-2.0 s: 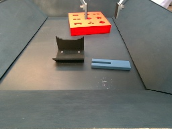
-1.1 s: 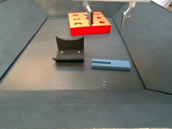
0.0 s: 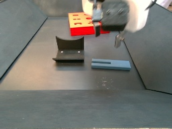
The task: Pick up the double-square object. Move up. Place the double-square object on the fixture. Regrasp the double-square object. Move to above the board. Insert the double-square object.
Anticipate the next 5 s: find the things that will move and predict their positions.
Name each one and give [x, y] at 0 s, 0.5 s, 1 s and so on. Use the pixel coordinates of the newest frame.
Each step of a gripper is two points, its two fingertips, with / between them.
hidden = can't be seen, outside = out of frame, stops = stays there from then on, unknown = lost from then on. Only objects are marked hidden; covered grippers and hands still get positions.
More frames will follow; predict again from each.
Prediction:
gripper: [98, 36]/[116, 45] [100, 42]/[112, 53] [109, 47]/[116, 60] [113, 53]/[117, 67] [112, 54]/[114, 68] [112, 56]/[115, 70] [112, 58]/[115, 72] [110, 59]/[111, 73] [110, 63]/[110, 69] [109, 62]/[109, 68] [110, 62]/[111, 68]

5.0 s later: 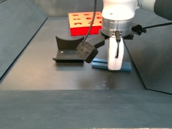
blue double-square peg: [112, 65] [113, 57] [115, 49] [117, 38] [119, 25] [107, 19] [93, 18] [82, 17] [74, 13] [70, 14] [70, 22]
gripper: [110, 62]/[111, 68] [112, 55]/[112, 61] [113, 47]/[114, 53] [115, 36]/[116, 42] [118, 22]/[120, 28] [104, 18]/[108, 22] [90, 18]/[96, 21] [79, 18]/[88, 21] [69, 12]/[79, 15] [63, 11]/[73, 13] [63, 11]/[74, 12]

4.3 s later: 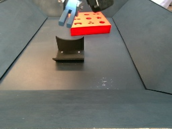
blue double-square peg: [70, 11] [70, 19] [71, 26] [71, 34] [71, 36] [70, 39] [70, 41] stops
gripper: [65, 11]/[75, 14] [63, 11]/[74, 12] [66, 17]/[76, 16] [66, 33]/[75, 33] [65, 42]/[74, 42] [59, 41]/[78, 41] [56, 27]/[78, 27] [54, 12]/[76, 12] outside outside outside

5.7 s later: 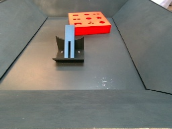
blue double-square peg: [70, 41] [70, 41] [70, 41] [70, 41] [70, 41] [70, 41] [67, 29] [64, 12] [62, 4] hidden hidden
gripper: outside outside outside [59, 14]/[80, 12] [61, 28]/[80, 26] [66, 35]/[75, 35] [63, 25]/[73, 24] [60, 7]/[70, 7] outside outside outside

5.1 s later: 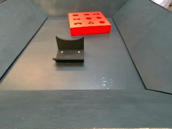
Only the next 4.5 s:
blue double-square peg: hidden hidden hidden [83, 1] [78, 2] [76, 5] [75, 6] [76, 7] [76, 8] [77, 8]
gripper: outside outside outside outside outside outside outside outside outside [74, 4]/[80, 3]

